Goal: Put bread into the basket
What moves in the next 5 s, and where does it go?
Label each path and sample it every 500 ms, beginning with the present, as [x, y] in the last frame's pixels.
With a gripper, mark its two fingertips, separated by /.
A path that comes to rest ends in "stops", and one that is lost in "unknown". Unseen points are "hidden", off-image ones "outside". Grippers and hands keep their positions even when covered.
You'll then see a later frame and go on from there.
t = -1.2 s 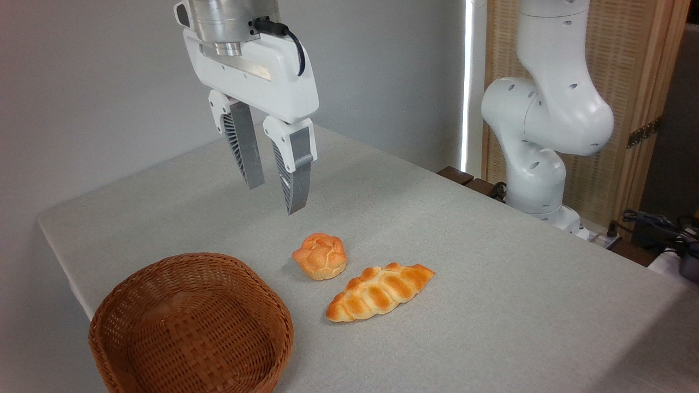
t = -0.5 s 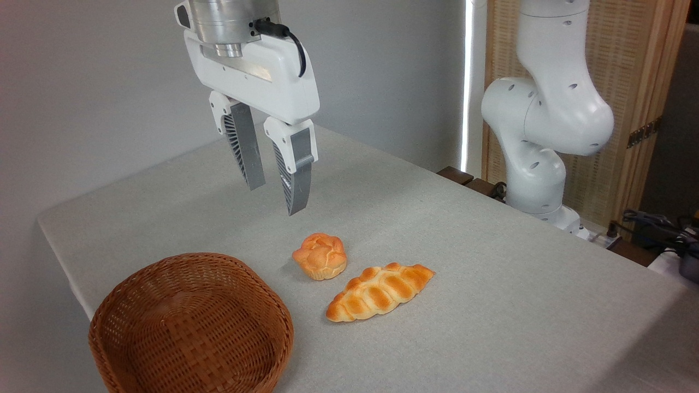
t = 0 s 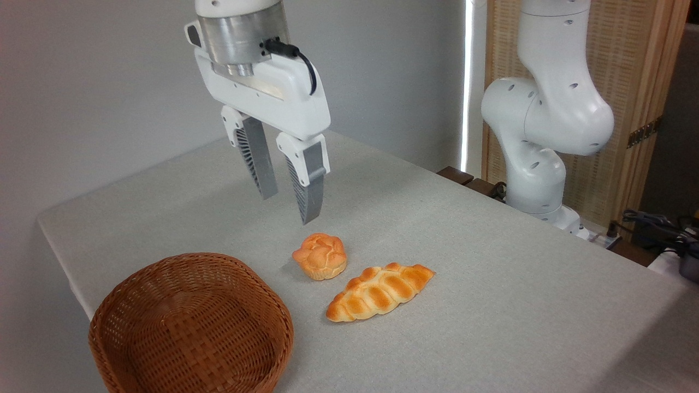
round bread roll: [320, 255] [320, 255] [320, 255] [319, 252] [319, 252] [320, 253] [321, 248] [294, 232] [241, 233] [214, 263] [188, 292]
robot gripper: [310, 221]/[270, 196] [308, 236]/[278, 211] [322, 255]/[300, 232] [327, 267]/[310, 246] [325, 266]/[313, 250] [324, 264]/[315, 252] [324, 256]/[315, 246] [297, 239]/[288, 228] [242, 238]/[234, 226] [213, 263]/[207, 249] [184, 288]/[180, 272]

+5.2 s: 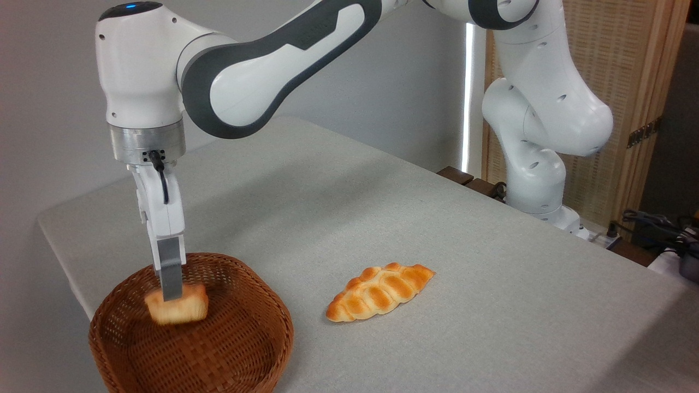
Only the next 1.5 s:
round bread roll: [177, 303] [176, 321] [175, 331] [175, 331]
robot gripper: [173, 298]/[169, 282] [199, 268]/[180, 245] [246, 235]/[215, 209] [292, 212]/[257, 187]

